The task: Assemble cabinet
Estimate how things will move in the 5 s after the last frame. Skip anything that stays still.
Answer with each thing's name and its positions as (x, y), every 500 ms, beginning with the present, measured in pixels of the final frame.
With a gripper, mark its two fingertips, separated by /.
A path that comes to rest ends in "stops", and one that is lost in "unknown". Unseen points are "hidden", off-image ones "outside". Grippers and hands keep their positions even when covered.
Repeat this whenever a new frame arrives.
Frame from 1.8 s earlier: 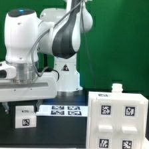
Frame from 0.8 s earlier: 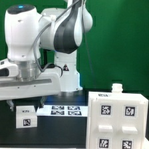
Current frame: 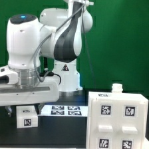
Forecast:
white rectangular cabinet top: (27, 117) (30, 113) (40, 102) (47, 90) (58, 75) (75, 70) (95, 67) (107, 69) (113, 75) (120, 79) (119, 83)
gripper: (14, 116)/(35, 114) (15, 116)/(33, 114) (31, 97)/(50, 96) (31, 94)/(51, 93) (47, 71)/(69, 70) (67, 65)/(90, 65) (77, 66)/(100, 66) (97, 60)/(122, 62) (99, 71)/(124, 73) (106, 75)/(131, 77) (103, 78)/(129, 81)

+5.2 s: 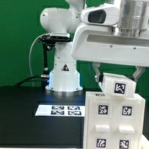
white rectangular cabinet top: (118, 85) (118, 86) (115, 86) (118, 85) (119, 86) (121, 88) stops
white cabinet body with doors: (114, 122) (115, 122) (116, 122) (117, 122) (118, 123) stops
gripper: (102, 82)/(128, 84) (103, 82)/(129, 85) (106, 81)/(130, 86) (110, 80)/(130, 86) (115, 84)/(123, 87) (116, 84)/(122, 87) (113, 76)/(136, 77) (113, 74)/(144, 72) (109, 77)/(136, 75) (114, 77)/(130, 75) (118, 83)/(121, 81)

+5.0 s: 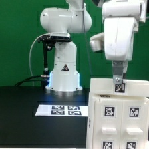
white rectangular cabinet top: (121, 88) (121, 88) (122, 89) (120, 89) (118, 89) (118, 89) (118, 89) stops
gripper: (118, 83)/(121, 81) (115, 85)/(121, 83) (110, 84)/(129, 84) (106, 84)/(132, 85) (110, 84)/(132, 86) (113, 84)/(128, 86) (125, 84)/(124, 86) (124, 82)/(128, 84) (117, 79)/(138, 78) (111, 75)/(143, 74) (111, 75)/(140, 73)

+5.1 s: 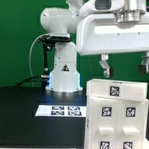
gripper: (112, 76)/(139, 73) (110, 78)/(130, 76) (112, 82)/(129, 79) (111, 83)/(129, 81) (112, 81)/(126, 80) (109, 83)/(117, 81) (101, 88)/(116, 85) (100, 87)/(117, 86) (101, 85)/(126, 88) (103, 84)/(129, 88) (110, 84)/(131, 89)

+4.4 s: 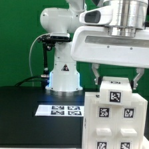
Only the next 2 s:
white rectangular cabinet top: (116, 91) (118, 90) (120, 90) stops
white cabinet body with doors: (114, 123) (116, 123) (117, 122) (118, 122) (116, 122)
gripper: (102, 85)/(128, 88) (109, 84)/(131, 89) (115, 84)/(129, 89) (123, 84)/(126, 88) (125, 76)/(131, 79)

